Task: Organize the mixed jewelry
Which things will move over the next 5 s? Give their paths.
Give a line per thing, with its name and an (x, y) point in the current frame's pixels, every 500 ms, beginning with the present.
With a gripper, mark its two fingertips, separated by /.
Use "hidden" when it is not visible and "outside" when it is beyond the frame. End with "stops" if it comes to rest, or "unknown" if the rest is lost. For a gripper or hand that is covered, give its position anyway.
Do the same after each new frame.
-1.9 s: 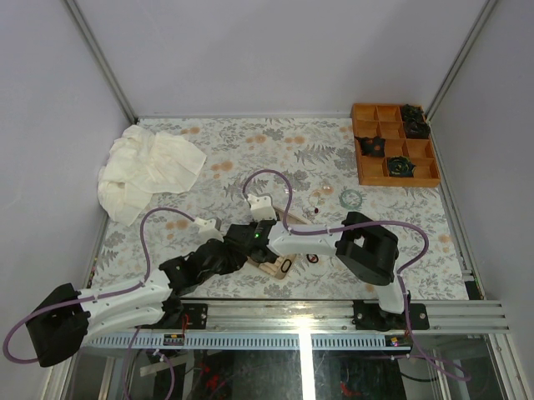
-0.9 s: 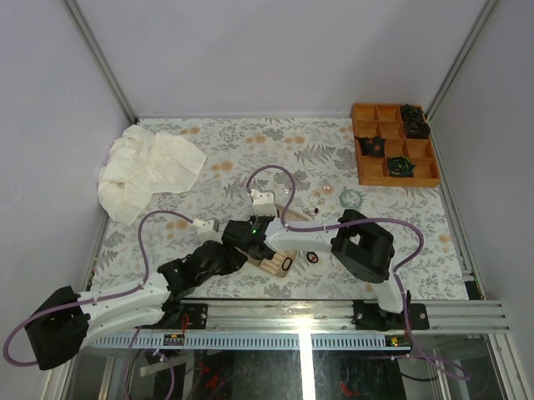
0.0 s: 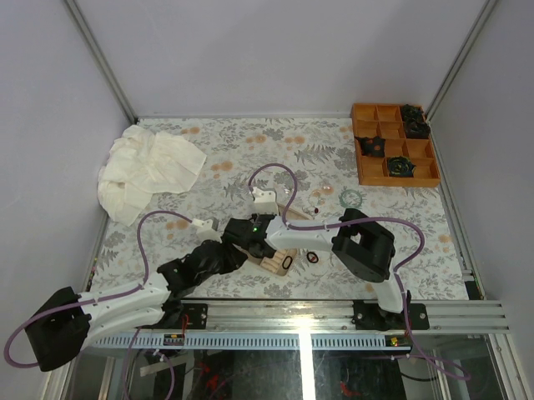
cream jewelry box: (276, 238) (276, 238) (276, 238) (276, 238) (276, 238) (276, 238) (276, 238) (275, 238) (273, 240) (268, 246) (266, 250)
robot's left gripper: (242, 256)/(247, 255) (242, 256)/(247, 255) (242, 256)/(247, 255) (242, 256)/(247, 255) (242, 256)/(247, 255) (242, 255)/(248, 253) (238, 239)/(244, 237) (238, 232)/(245, 229) (233, 237)/(240, 235) (225, 238)/(233, 235) (220, 235)/(227, 232)
robot's right gripper: (278, 226)/(280, 226) (282, 219)/(286, 219) (285, 218)/(288, 218) (286, 222)/(293, 222) (278, 215)/(298, 213) (293, 210)/(315, 208) (288, 216)/(307, 213) (283, 223)/(301, 217) (278, 230)/(294, 222) (264, 244)/(280, 234) (268, 253)/(275, 249)

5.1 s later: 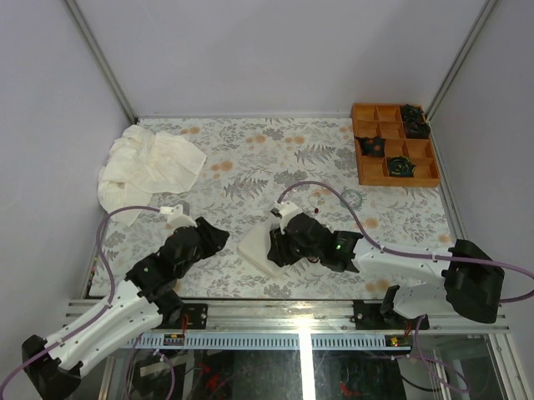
cream jewelry box: (266, 250) (266, 250) (265, 250) (266, 250) (267, 250) (261, 248) (254, 245) (251, 246) (248, 249) (248, 247) (251, 246)
robot's left gripper: (220, 236)/(227, 232) (220, 235)/(227, 232) (220, 236)/(227, 232) (231, 231)/(239, 229) (244, 236)/(253, 234) (231, 237)/(240, 235) (226, 242)/(235, 239) (222, 252)/(227, 250) (220, 250)/(224, 248) (229, 230)/(233, 229) (220, 220)/(225, 218)
robot's right gripper: (268, 256)/(275, 251) (263, 253)/(272, 246) (266, 264)/(274, 258) (282, 243)/(292, 237) (299, 257)/(309, 253) (275, 266)/(283, 260) (275, 243)/(287, 235) (273, 237)/(285, 231) (270, 253)/(280, 246) (262, 272)/(272, 263) (278, 235)/(296, 227)

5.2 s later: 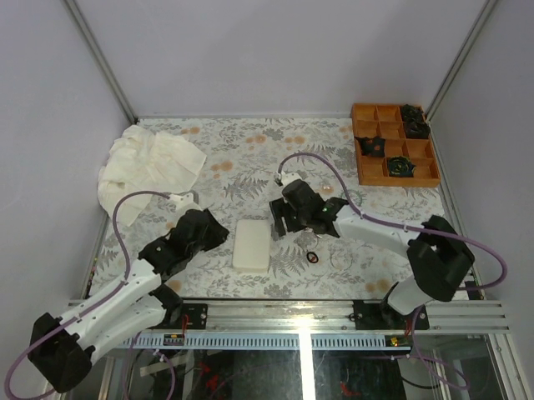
robot's left gripper: (223, 231)/(227, 229) (239, 266)/(243, 265) (238, 273)/(243, 271) (216, 252)/(221, 250) (218, 234)/(222, 232) (226, 225)/(235, 221) (231, 217)/(238, 214) (239, 217)/(246, 215) (245, 216)/(250, 214) (250, 213)/(257, 211) (266, 229)/(268, 228)
robot's right gripper: (277, 227)/(294, 220) (263, 211)/(281, 204) (265, 220)/(278, 214) (270, 235)/(281, 229) (279, 241)/(290, 235) (274, 267)/(283, 260) (271, 259)/(281, 254) (270, 255)/(276, 253) (273, 252)/(273, 252) stops

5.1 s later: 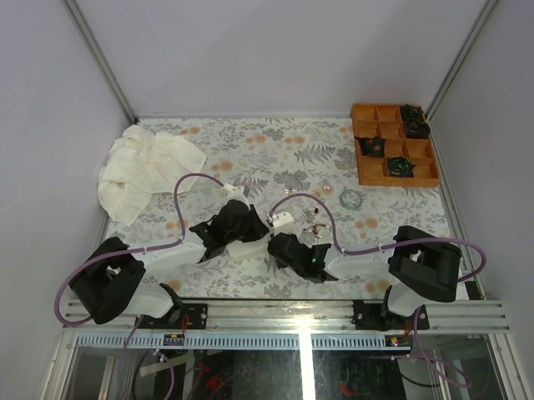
cream jewelry box: (251, 238) (256, 239) (259, 239) (259, 239) (260, 239) (265, 236) (271, 232) (272, 231) (263, 245) (259, 251) (258, 248)
robot's left gripper: (266, 228)/(268, 228) (271, 226)/(272, 225) (266, 228)/(278, 227) (265, 223)/(270, 223) (266, 239)/(274, 240) (271, 238)/(277, 239) (278, 233)/(284, 234) (269, 236)/(282, 238) (251, 268)/(264, 270) (248, 281)/(260, 284) (261, 284)/(273, 286)
robot's right gripper: (276, 250)/(276, 250) (284, 245)/(284, 245) (286, 243)/(286, 243) (286, 242)/(286, 242) (286, 245)/(286, 245) (289, 243)/(289, 243) (295, 238)/(295, 238) (293, 239)/(293, 239) (280, 253)/(280, 253) stops

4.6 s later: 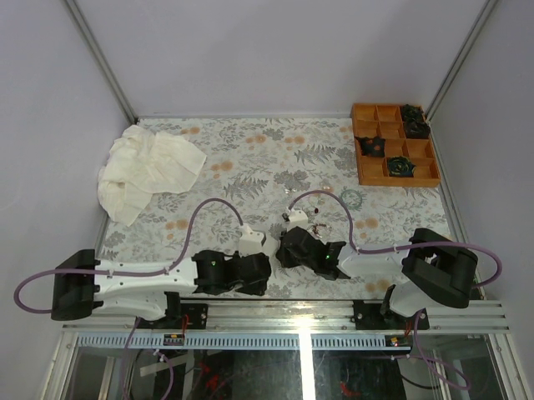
cream jewelry box: (259, 252) (257, 246) (254, 240) (254, 240) (254, 240) (255, 238) (264, 234) (271, 231) (277, 229) (282, 228) (283, 227)
robot's left gripper: (254, 283)/(266, 286) (256, 279)/(267, 280) (239, 261)/(250, 260) (254, 253)/(269, 253) (252, 246)/(269, 246) (253, 239)/(268, 239) (266, 234)/(271, 234) (273, 230)/(278, 230) (277, 229)/(283, 229) (282, 229)/(288, 229) (283, 230)/(293, 230)
robot's right gripper: (277, 255)/(277, 255) (276, 255)/(276, 255) (273, 259)/(273, 259) (273, 260)/(273, 260) (272, 259)/(272, 259) (272, 259)/(272, 259) (276, 256)/(276, 256) (286, 253)/(286, 253) (294, 251)/(294, 251) (304, 248)/(304, 248) (307, 247)/(307, 247)

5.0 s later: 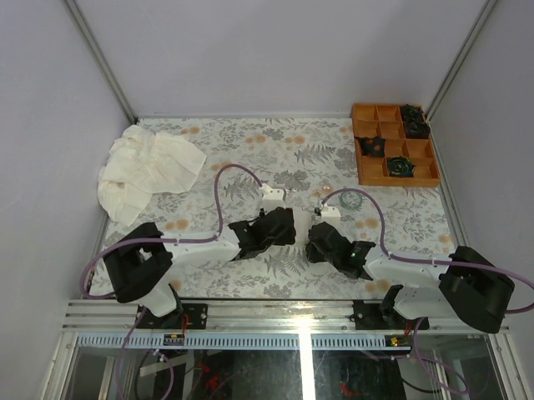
cream jewelry box: (283, 227) (283, 227) (282, 227) (282, 228) (275, 233) (270, 239) (270, 246) (273, 255) stops
robot's left gripper: (282, 230)/(293, 230) (277, 221)/(300, 224) (285, 203)/(311, 207) (291, 206)/(315, 210) (285, 209)/(303, 211) (273, 213)/(287, 213) (270, 214)/(284, 213) (259, 228)/(278, 227) (250, 230)/(271, 230) (257, 249)/(273, 250) (265, 249)/(287, 249)
robot's right gripper: (307, 247)/(307, 247) (308, 247)/(308, 247) (305, 246)/(305, 246) (300, 247)/(300, 247) (298, 249)/(298, 249) (294, 246)/(294, 246) stops

